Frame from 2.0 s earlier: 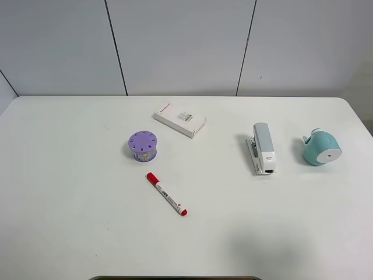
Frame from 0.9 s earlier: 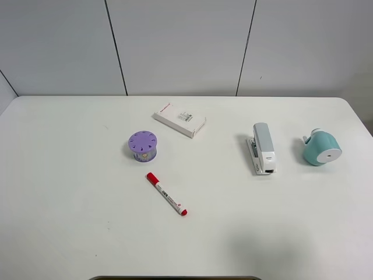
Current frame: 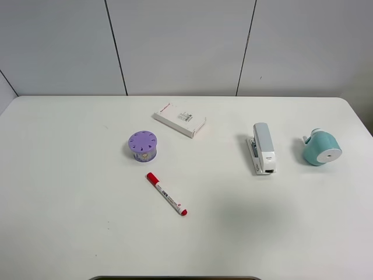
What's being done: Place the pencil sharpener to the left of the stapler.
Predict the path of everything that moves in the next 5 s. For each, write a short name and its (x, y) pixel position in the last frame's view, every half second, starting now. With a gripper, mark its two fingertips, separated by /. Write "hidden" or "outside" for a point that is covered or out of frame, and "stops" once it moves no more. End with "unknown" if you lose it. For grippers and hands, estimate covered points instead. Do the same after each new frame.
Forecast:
black robot gripper: outside outside (358, 113)/(372, 115) (336, 122)/(372, 125) (316, 136)/(361, 138) (307, 144)/(349, 146) (303, 150)/(343, 152) (300, 153)/(340, 156) (303, 154)/(338, 155) stops

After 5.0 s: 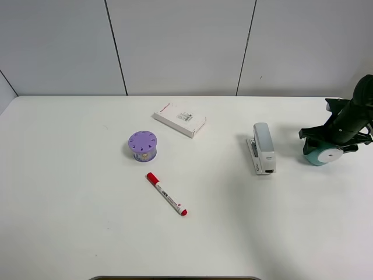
teal pencil sharpener: (323, 148) (323, 147) (333, 132) (328, 115) (299, 96) (269, 87) (241, 103) (226, 118) (223, 128) (220, 138) (218, 146)
black robot gripper: (305, 154)/(337, 154) (305, 153)/(338, 153) (313, 139)/(349, 139) (307, 121)/(346, 121) (278, 102)/(319, 103) (249, 90)/(290, 93) (222, 107)/(259, 109) (208, 123)/(242, 124) (206, 134)/(239, 134) (204, 144)/(236, 143) (202, 152)/(233, 151)

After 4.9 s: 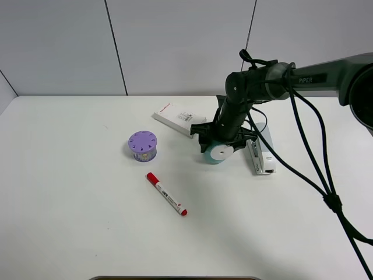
black robot gripper: (202, 152)/(233, 151) (202, 152)/(233, 151) (202, 152)/(233, 152) (199, 153)/(231, 155) (196, 152)/(233, 155) (196, 150)/(233, 152) (201, 140)/(241, 142) (218, 98)/(264, 100) (242, 49)/(297, 52) outside outside

